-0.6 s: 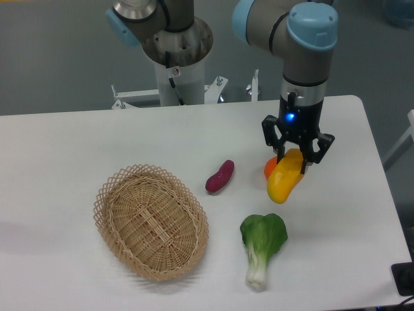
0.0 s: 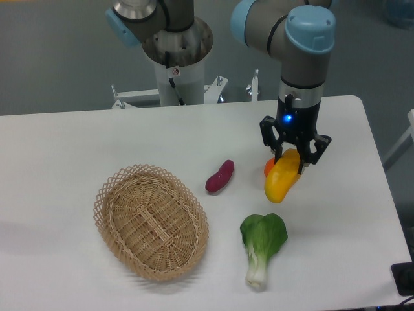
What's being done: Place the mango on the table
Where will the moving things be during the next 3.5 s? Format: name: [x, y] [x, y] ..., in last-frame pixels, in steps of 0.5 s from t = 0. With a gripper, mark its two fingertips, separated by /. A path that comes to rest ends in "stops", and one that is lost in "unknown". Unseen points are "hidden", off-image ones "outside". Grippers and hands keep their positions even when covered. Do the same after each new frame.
yellow mango: [283, 176] [296, 166] [309, 157] [310, 146] [309, 143] [305, 144] [306, 146] [307, 148]
gripper: [299, 171]/[281, 164] [300, 163]/[284, 155] [328, 151]/[316, 141] [322, 145]/[311, 135] [323, 142]/[312, 132] [319, 145]/[306, 131] [331, 147]/[309, 128] [345, 145]/[318, 125]

